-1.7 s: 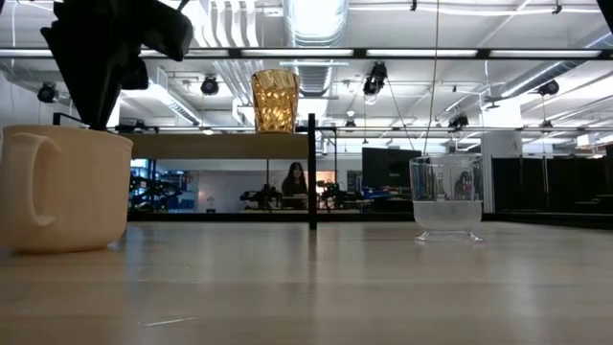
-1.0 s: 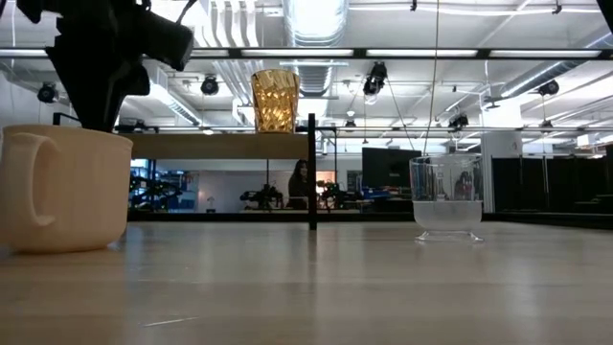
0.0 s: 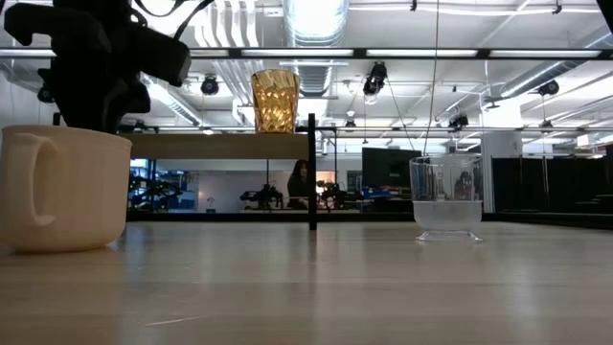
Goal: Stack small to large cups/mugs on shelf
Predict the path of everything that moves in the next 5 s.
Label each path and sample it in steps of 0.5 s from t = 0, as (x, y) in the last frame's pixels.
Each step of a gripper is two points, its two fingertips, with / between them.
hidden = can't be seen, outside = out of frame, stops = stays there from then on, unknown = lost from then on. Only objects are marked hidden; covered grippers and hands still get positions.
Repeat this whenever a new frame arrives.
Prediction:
beige mug: (63, 189) (72, 125) (103, 73) (172, 78) (197, 94) (211, 98) (218, 96) (214, 101) (209, 107) (206, 111) (207, 112)
robot's left gripper: (95, 155)/(88, 153) (85, 127)/(85, 127) (133, 45)/(133, 45) (185, 54)/(185, 54) (197, 76)/(197, 76) (221, 78)/(221, 78) (219, 79)/(219, 79) (213, 91)/(213, 91) (212, 92)/(212, 92) (206, 101)/(206, 101) (208, 103)/(208, 103)

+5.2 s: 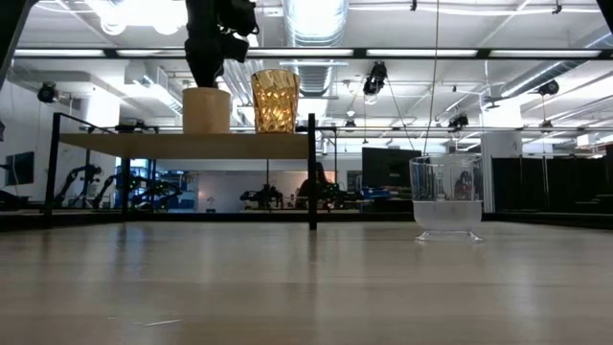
robot's left gripper: (208, 103)/(208, 103) (206, 106)/(206, 106) (209, 107)/(208, 106) (210, 86)/(209, 85) (195, 35)/(194, 31) (173, 4)/outside (177, 10)/(176, 5) (179, 13)/(179, 8) stops
robot's right gripper: outside outside outside outside outside (431, 73)/(430, 81) (488, 127)/(488, 131) (445, 136)/(447, 140) (453, 106)/(451, 115) (439, 128)/(438, 134) (445, 146)/(445, 151)

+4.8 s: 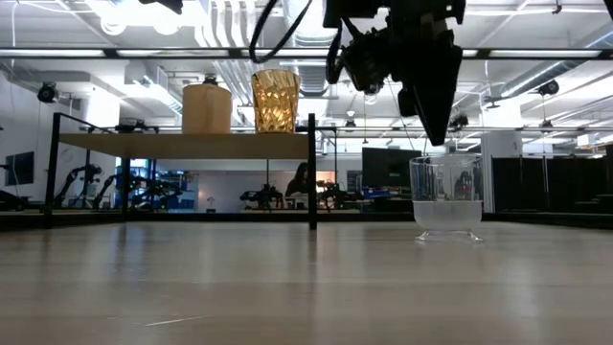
clear footed cup: (447, 197) (447, 197) (448, 197) (442, 197) (388, 132) (324, 77) (261, 22) (235, 0) hidden (223, 0) (224, 0)
robot's left gripper: (180, 15)/(180, 9) (180, 15)/(180, 9) (181, 15)/(180, 9) (181, 15)/(181, 10) (182, 10)/(181, 3) outside outside outside outside outside outside
robot's right gripper: (437, 138)/(436, 144) (437, 149)/(437, 154) (448, 167)/(448, 171) (439, 167)/(439, 168) (396, 92)/(396, 92) outside outside outside outside outside outside

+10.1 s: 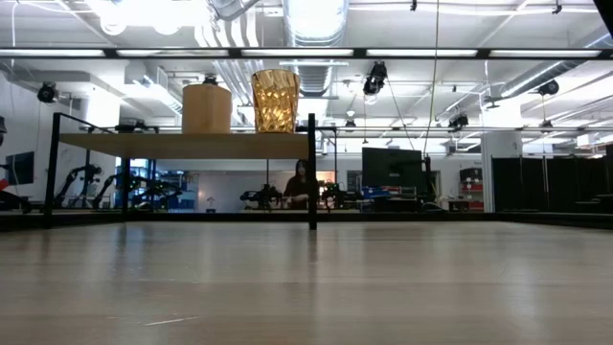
clear footed cup: (235, 0) (235, 0) (234, 0) (229, 7) (225, 14) (214, 21) (182, 33) (174, 61) (155, 72) (145, 88) (151, 107)
robot's left gripper: outside outside outside outside outside outside (160, 6)/(160, 6) (163, 37)/(163, 37) (142, 45)/(142, 45) (132, 69)/(132, 69) (141, 92)/(141, 92)

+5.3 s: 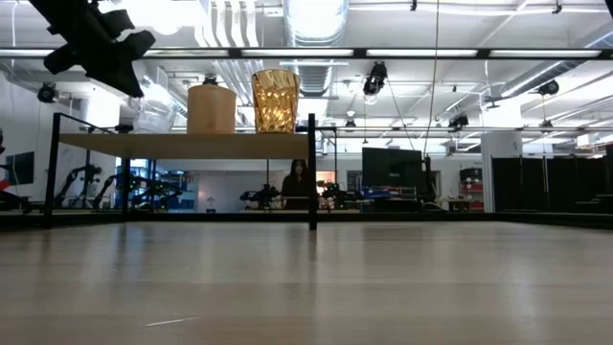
robot's left gripper: (142, 98)/(142, 98) (143, 104)/(143, 104) (142, 109)/(143, 108) (144, 97)/(149, 94) (144, 30)/(148, 25) outside outside outside (72, 31)/(73, 25) (71, 36)/(73, 30) (98, 55)/(100, 49)
robot's right gripper: outside outside outside outside outside outside outside outside outside outside (485, 19)/(479, 31)

